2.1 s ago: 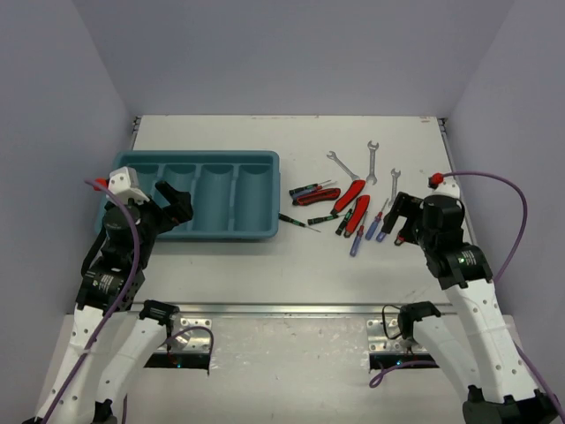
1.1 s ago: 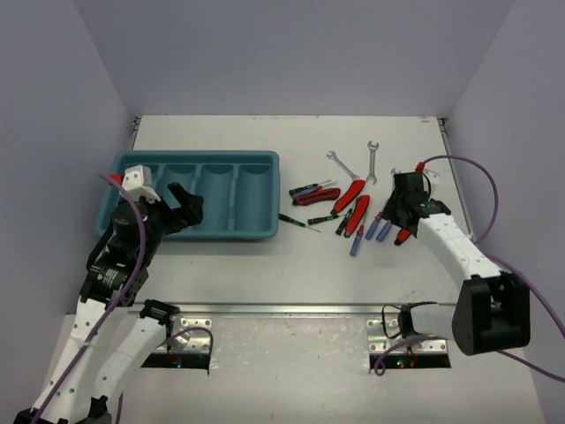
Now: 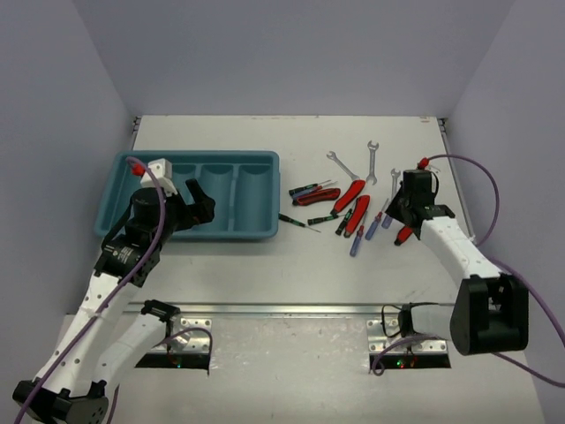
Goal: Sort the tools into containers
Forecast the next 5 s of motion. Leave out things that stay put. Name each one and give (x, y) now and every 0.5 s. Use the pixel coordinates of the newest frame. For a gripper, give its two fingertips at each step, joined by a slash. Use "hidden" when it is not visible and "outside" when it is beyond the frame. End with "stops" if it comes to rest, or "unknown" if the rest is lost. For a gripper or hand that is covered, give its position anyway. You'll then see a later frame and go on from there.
blue and red screwdriver: (395, 207) (301, 191) (254, 188) (254, 203) (254, 203) (254, 203) (254, 203) (254, 204) (252, 207) stops
blue and red screwdriver: (376, 221) (376, 221) (376, 221) (376, 221) (376, 220) (370, 213) (334, 195) (260, 194) (258, 204) stops
blue and red screwdriver: (358, 236) (358, 236) (358, 236) (358, 236) (358, 236) (358, 236) (358, 236) (358, 236) (358, 236) (359, 236) (351, 226)
robot's right gripper: (390, 208)/(393, 210) (292, 196)/(295, 197) (248, 190)/(262, 193) (324, 189)/(342, 193) (368, 220)/(377, 223) (374, 224)/(375, 224) (311, 196)/(312, 196) (252, 195)/(259, 197) (283, 198)/(304, 200) (347, 238)/(358, 241) (356, 245)/(359, 246)

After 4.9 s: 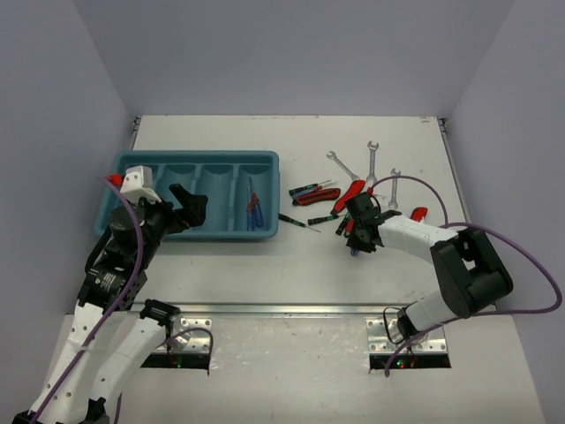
blue and red screwdriver: (359, 236) (329, 198) (260, 184) (252, 205) stops
blue and red screwdriver: (313, 190) (313, 190) hidden hidden (313, 190) (313, 190) (313, 190) (313, 190) (313, 191) (308, 156) (254, 174)
black and green precision screwdriver: (327, 218) (327, 218) (327, 218) (327, 218) (327, 218) (327, 218) (327, 218) (327, 218) (327, 218) (336, 226) (336, 227)
red and black utility knife: (317, 197) (317, 197) (317, 197) (317, 197) (317, 197) (317, 197) (317, 197) (318, 198) (320, 201) (325, 206) (325, 207)
robot's left gripper: (174, 201)/(206, 198) (176, 201)/(208, 198) (177, 202)/(209, 198) (177, 202)/(209, 198) (235, 186)/(265, 188) (303, 162)/(321, 169) (310, 177)/(317, 182) (310, 188)/(314, 191) (314, 192)/(316, 193) (313, 157)/(316, 158) (248, 179)/(251, 179)
robot's right gripper: (353, 246)/(358, 247) (346, 214)/(349, 215) (259, 198)/(262, 198) (256, 194)/(282, 198) (342, 212)/(371, 219) (368, 232)/(399, 237) (361, 238)/(392, 241) (359, 238)/(389, 240) (359, 238)/(389, 240) (356, 238)/(386, 239) (355, 239)/(384, 240)

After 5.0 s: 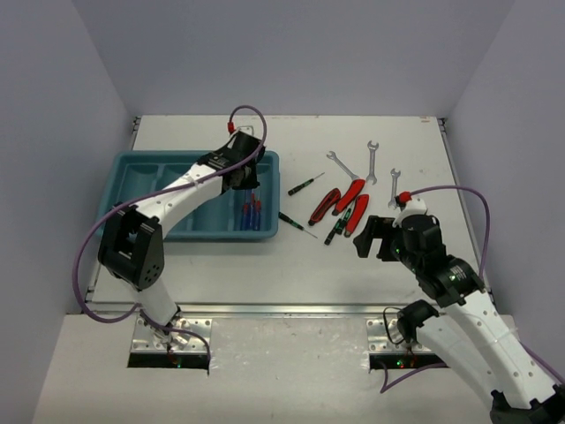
blue and red screwdriver: (250, 175) (261, 201) stops
black and green precision screwdriver: (336, 227) (336, 227) (336, 227) (336, 227) (336, 226) (332, 221) (298, 219) (286, 210) (253, 180) (213, 192) (222, 208)
black and green precision screwdriver: (305, 185) (310, 189) (315, 193) (318, 194) stops
robot's left gripper: (248, 182)/(251, 182) (238, 189)/(266, 188) (210, 198)/(243, 199) (209, 219)/(240, 223) (209, 217)/(240, 221) (208, 218)/(239, 222) (261, 205)/(282, 210) (296, 212)/(298, 213) (243, 170)/(245, 170) (205, 193)/(211, 192) (215, 179)/(249, 176)
robot's right gripper: (355, 239)/(384, 240) (340, 245)/(368, 247) (326, 236)/(351, 240) (321, 232)/(335, 236) (329, 237)/(335, 239) (331, 226)/(333, 227) (302, 237)/(304, 236) (292, 232)/(293, 231) (308, 227)/(332, 227) (322, 229)/(348, 231) (318, 224)/(341, 227)

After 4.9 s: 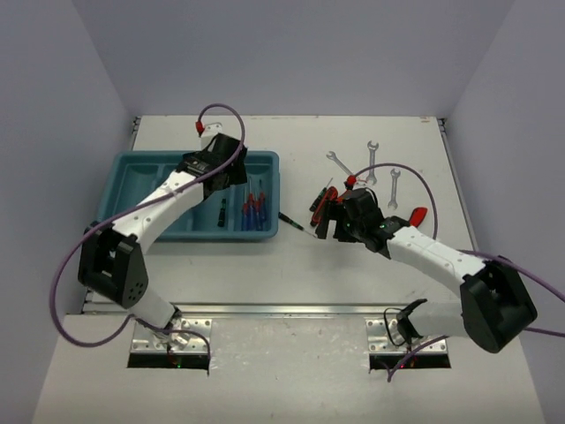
black and green precision screwdriver: hidden (346, 218) (346, 218) (345, 217) (339, 208) (311, 211) (296, 219) (236, 183) (212, 213) (212, 213) hidden
robot's left gripper: (203, 181)/(234, 178) (196, 193)/(231, 191) (191, 214)/(226, 213) (195, 214)/(229, 216) (199, 215)/(232, 217) (275, 205)/(293, 214) (301, 207)/(301, 208) (250, 166)/(251, 166) (194, 184)/(217, 181) (250, 177)/(282, 177) (281, 198)/(310, 184)
robot's right gripper: (317, 230)/(344, 233) (330, 220)/(345, 223) (332, 219)/(345, 223) (333, 222)/(346, 225) (344, 225)/(346, 226) (309, 225)/(310, 225) (297, 235)/(298, 234) (305, 224)/(325, 217) (321, 229)/(347, 223) (324, 235)/(350, 230) (348, 223)/(378, 225)

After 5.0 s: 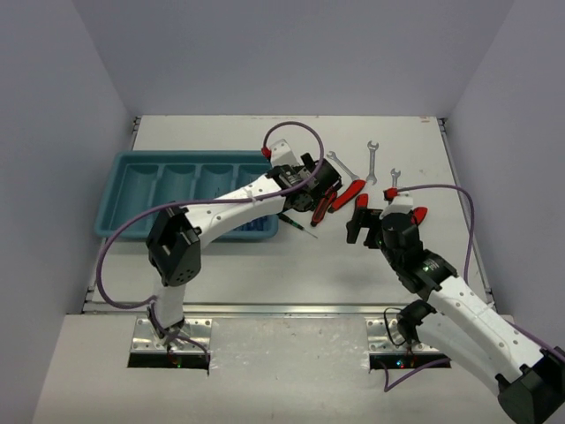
black and green precision screwdriver: (297, 224) (297, 224) (297, 224) (297, 224) (304, 225) (299, 206) (254, 192) (217, 186) (217, 194) hidden hidden
robot's left gripper: (281, 198)/(310, 184) (290, 216)/(311, 201) (290, 223)/(306, 212) (293, 225)/(300, 221) (303, 223)/(303, 223) (320, 194)/(321, 194) (238, 160)/(240, 160) (213, 180)/(219, 181) (194, 173)/(228, 171) (263, 171)/(293, 178) (313, 189)/(321, 191)
robot's right gripper: (348, 223)/(378, 225) (355, 223)/(386, 226) (358, 222)/(389, 226) (359, 222)/(390, 227) (360, 222)/(390, 227) (359, 221)/(390, 227) (360, 221)/(390, 227) (358, 222)/(388, 227) (352, 228)/(383, 231) (351, 229)/(381, 235) (367, 223)/(395, 232)

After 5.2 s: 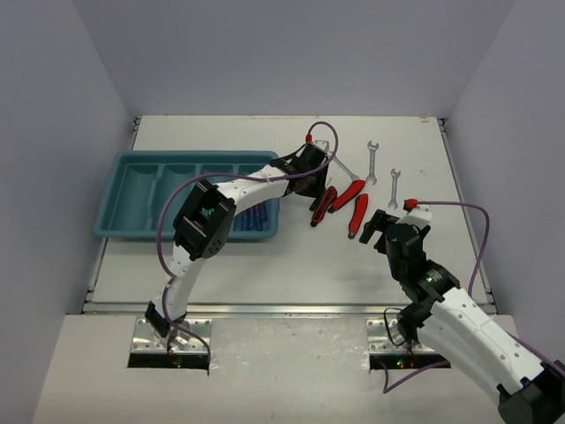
black and green precision screwdriver: (320, 195) (320, 195) (320, 195) (320, 195) (315, 192) (306, 178) (279, 172) (224, 193) (219, 199) (217, 207) (217, 207)
robot's left gripper: (314, 191)/(321, 193) (314, 197)/(319, 199) (316, 197)/(320, 198) (311, 196)/(317, 198) (310, 197)/(315, 198) (304, 202)/(306, 203) (286, 156)/(288, 156) (223, 199)/(225, 198) (210, 202)/(223, 200) (203, 195)/(233, 191) (200, 202)/(230, 203)
robot's right gripper: (366, 224)/(395, 233) (365, 225)/(393, 233) (365, 225)/(393, 233) (365, 225)/(393, 233) (365, 225)/(393, 233) (365, 225)/(393, 233) (365, 225)/(393, 233) (361, 228)/(389, 235) (356, 232)/(386, 238) (355, 232)/(385, 238) (354, 217)/(375, 222)

